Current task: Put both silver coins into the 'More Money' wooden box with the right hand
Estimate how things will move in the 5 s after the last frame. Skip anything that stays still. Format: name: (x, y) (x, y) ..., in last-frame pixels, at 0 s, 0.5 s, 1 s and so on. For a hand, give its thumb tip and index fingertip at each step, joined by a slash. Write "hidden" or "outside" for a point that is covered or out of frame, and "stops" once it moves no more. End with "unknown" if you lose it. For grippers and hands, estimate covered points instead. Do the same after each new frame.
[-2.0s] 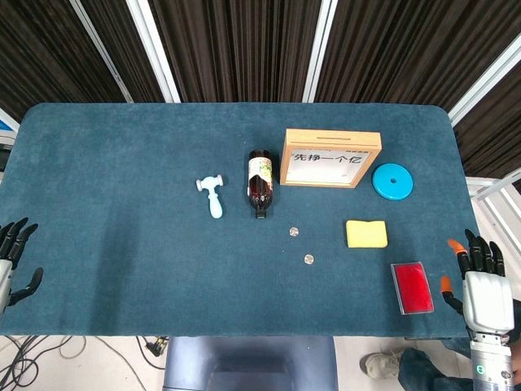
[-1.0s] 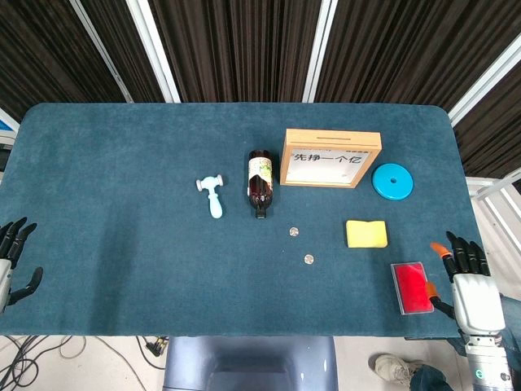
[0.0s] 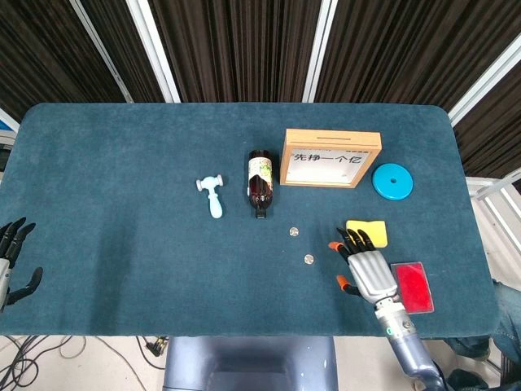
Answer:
right robot hand: (339, 276)/(330, 245) (321, 272)/(313, 250) (317, 271)/(310, 254) (314, 269)/(309, 255) (315, 268)/(309, 255) (314, 269)/(309, 256) (313, 267)/(308, 255) (312, 265)/(307, 254) (309, 262)/(306, 254) (307, 259)/(305, 254) (305, 258)/(303, 254)

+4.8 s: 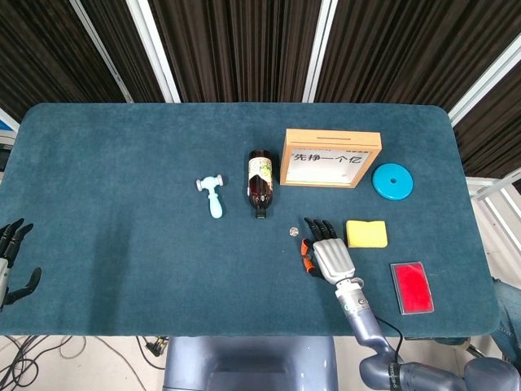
silver coin: (308, 256) (307, 256) (307, 254) (308, 253) (308, 253) (308, 251) (311, 235) (321, 184) (332, 139) (337, 130) (339, 131)
right robot hand: (305, 258)/(304, 254) (304, 257)/(303, 254) (306, 256)/(304, 253) (308, 254)/(306, 252) (307, 254)/(306, 252) (308, 252)/(307, 249) (312, 237)/(311, 233) (321, 185)/(320, 182) (332, 140)/(331, 137) (338, 132)/(337, 128) (339, 133)/(339, 129)

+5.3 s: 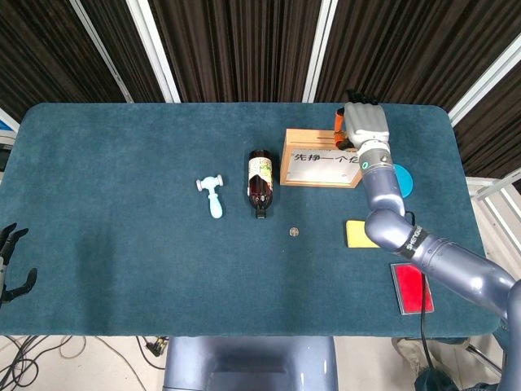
silver coin: (336, 133) (334, 133) (334, 134) (336, 136) (336, 136) (337, 137) (334, 147) (326, 172) (324, 177) stops
right robot hand: (337, 134)/(337, 130) (335, 134)/(335, 130) (335, 135)/(335, 131) (337, 136)/(337, 133) (337, 137)/(337, 134) (337, 137)/(337, 134) (338, 136)/(337, 130) (340, 134)/(336, 122) (351, 170)/(348, 148) (352, 225)/(349, 196) (332, 247)/(329, 220)

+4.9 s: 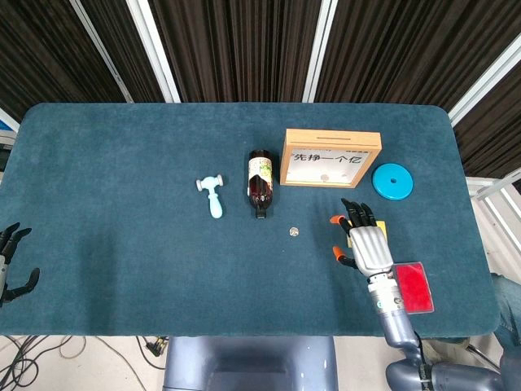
right robot hand: (335, 248)/(331, 220) (321, 244)/(317, 222) (316, 242)/(313, 223) (304, 243)/(300, 226) (300, 242)/(296, 228) (299, 242)/(295, 229) stops

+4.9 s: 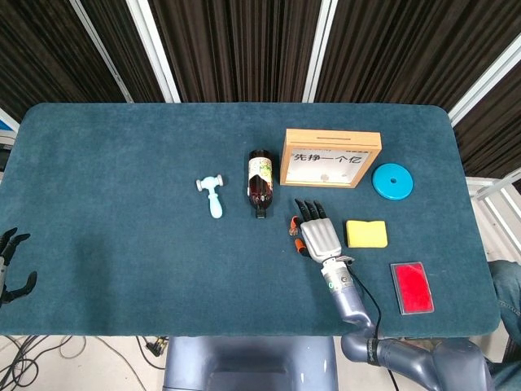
silver coin: (293, 231) (295, 234) (295, 235) (296, 235) (296, 234) (295, 233) (295, 226) (310, 193) (321, 148) (323, 133) (324, 134)
left robot hand: (34, 272)/(29, 235) (34, 272)/(29, 235) (34, 273)/(29, 236) (33, 273)/(28, 236) (34, 274)/(29, 236) (34, 274)/(29, 236) (34, 274)/(28, 237) (32, 274)/(26, 238) (30, 274)/(22, 238) (28, 274)/(20, 238) (27, 275)/(18, 239)
right robot hand: (297, 239)/(293, 228) (296, 238)/(293, 231) (296, 238)/(294, 232) (296, 237)/(294, 233) (296, 236)/(294, 232) (296, 234)/(295, 231) (296, 228)/(295, 224) (311, 194)/(310, 190) (322, 151)/(322, 146) (324, 135)/(324, 130) (326, 137)/(326, 132)

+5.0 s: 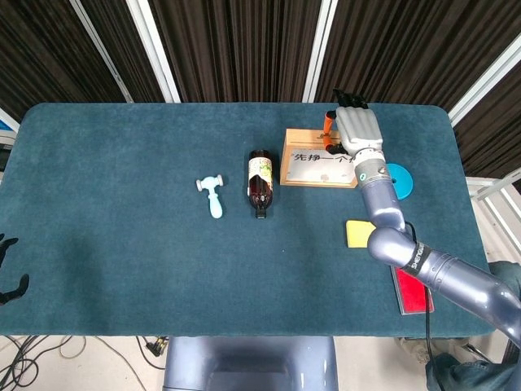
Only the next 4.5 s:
silver coin: (324, 177) (324, 177) (324, 177) (324, 177) (324, 177) (324, 177) (329, 177) (340, 177) stops
silver coin: (324, 134) (328, 133) (331, 134) (333, 135) (334, 136) (335, 137) (316, 165) (296, 174) stops
right robot hand: (326, 137)/(326, 132) (329, 134)/(330, 130) (332, 136)/(332, 132) (333, 137)/(334, 133) (335, 138)/(335, 133) (335, 138)/(335, 134) (336, 138)/(335, 134) (338, 132)/(336, 124) (367, 168)/(363, 148) (388, 195)/(383, 168)

